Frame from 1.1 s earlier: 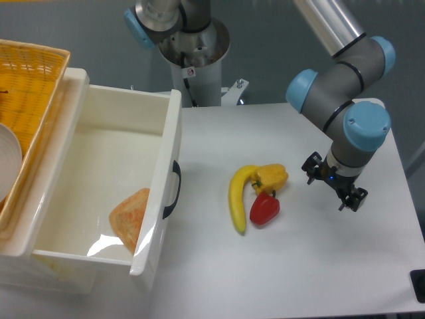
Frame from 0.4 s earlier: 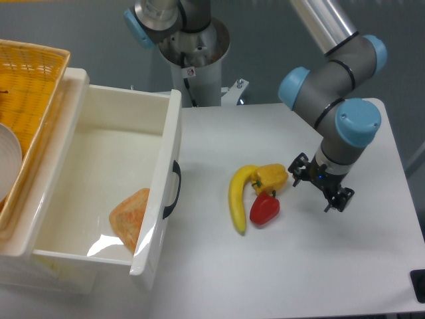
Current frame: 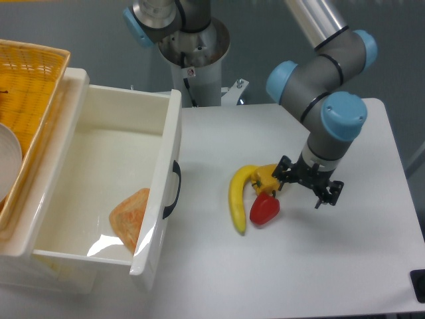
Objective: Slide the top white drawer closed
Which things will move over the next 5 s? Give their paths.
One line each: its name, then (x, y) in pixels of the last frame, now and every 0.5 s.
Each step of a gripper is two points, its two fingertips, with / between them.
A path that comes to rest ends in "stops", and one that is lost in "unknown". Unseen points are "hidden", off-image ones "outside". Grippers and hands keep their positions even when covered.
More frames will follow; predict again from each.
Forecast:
white drawer with black handle: (110, 183) (110, 183) (110, 183) (110, 183) (110, 183) (110, 183) (109, 183) (102, 183) (93, 182) (83, 181) (72, 181)
triangular orange bread: (133, 220) (133, 220) (133, 220) (133, 220) (133, 220) (133, 220) (131, 220) (123, 218) (113, 217) (102, 216) (89, 215)
gripper: (317, 204)/(284, 187) (292, 209)/(256, 200) (240, 216)/(237, 215) (210, 212)/(210, 212) (200, 200)/(200, 200) (184, 198)/(184, 198) (181, 196)/(181, 196) (173, 194)/(173, 194) (164, 193)/(164, 193) (151, 192)/(151, 192) (138, 191)/(138, 191)

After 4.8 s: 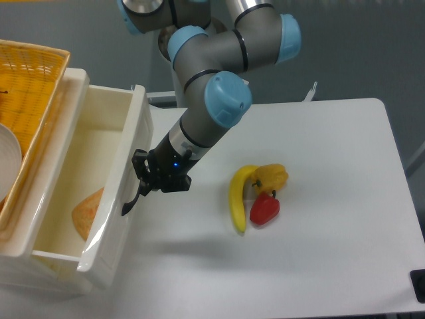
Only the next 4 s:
white drawer with black handle: (77, 181) (65, 180) (55, 180) (46, 179) (40, 179) (37, 179) stops
triangular orange bread: (95, 216) (82, 215) hidden hidden hidden hidden hidden hidden hidden
gripper: (143, 192)/(143, 192) (129, 191)/(129, 191) (115, 190)/(115, 190) (104, 192)/(104, 192) (94, 194)/(94, 194) (92, 194)/(92, 194) (137, 202)/(132, 199) (205, 203)/(188, 199) (257, 200)/(233, 193)

